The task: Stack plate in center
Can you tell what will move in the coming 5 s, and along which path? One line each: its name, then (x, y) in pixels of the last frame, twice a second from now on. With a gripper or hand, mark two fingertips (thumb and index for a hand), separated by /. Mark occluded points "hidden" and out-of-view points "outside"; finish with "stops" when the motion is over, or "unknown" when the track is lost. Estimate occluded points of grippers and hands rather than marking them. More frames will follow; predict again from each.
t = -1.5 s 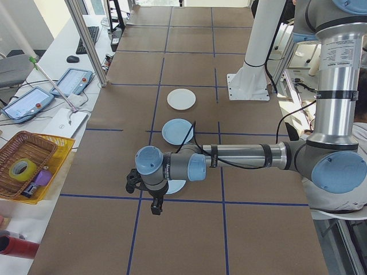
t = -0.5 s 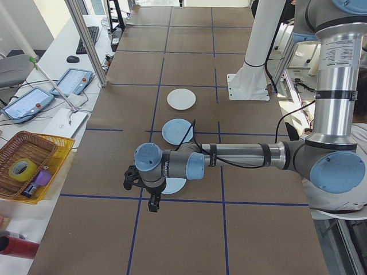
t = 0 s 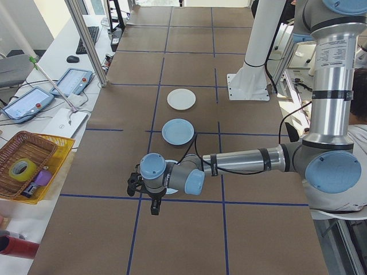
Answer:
light blue plate: (169, 178) (170, 178) (171, 177) (172, 177) (177, 164) (177, 147) (178, 131) stops
black robot gripper: (153, 214)/(157, 214) (157, 210)/(161, 211) (161, 207)/(165, 208) (165, 204)/(169, 204) (168, 192)/(172, 193) (169, 174)/(173, 174) (170, 156)/(174, 156) (170, 148)/(173, 148) (169, 140)/(172, 140) (170, 129)/(174, 129) (173, 116)/(176, 116)

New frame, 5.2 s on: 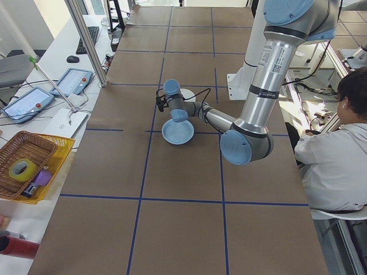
white plate: (181, 99) (181, 98) (181, 97) (181, 95) (179, 95) (179, 113) (179, 126) (178, 127) stops
black robot gripper: (174, 112)/(177, 112) (175, 112)/(179, 112) (177, 111)/(180, 111) (177, 110)/(180, 110) (174, 114)/(177, 114) (173, 135)/(176, 135) (172, 150)/(175, 150) (171, 151)/(174, 151) (170, 152)/(174, 152) (168, 157)/(171, 157) (162, 171)/(166, 171)
person's hand: outside outside outside (362, 123)/(366, 118) (361, 121)/(365, 115) (353, 121)/(359, 117) (347, 121)/(353, 117) (344, 121)/(349, 116) (341, 121)/(345, 116) (338, 121)/(342, 115) outside

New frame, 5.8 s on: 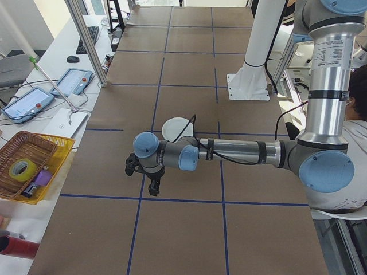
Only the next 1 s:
black robot gripper: (151, 194)/(156, 195) (151, 200)/(155, 201) (150, 206)/(155, 206)

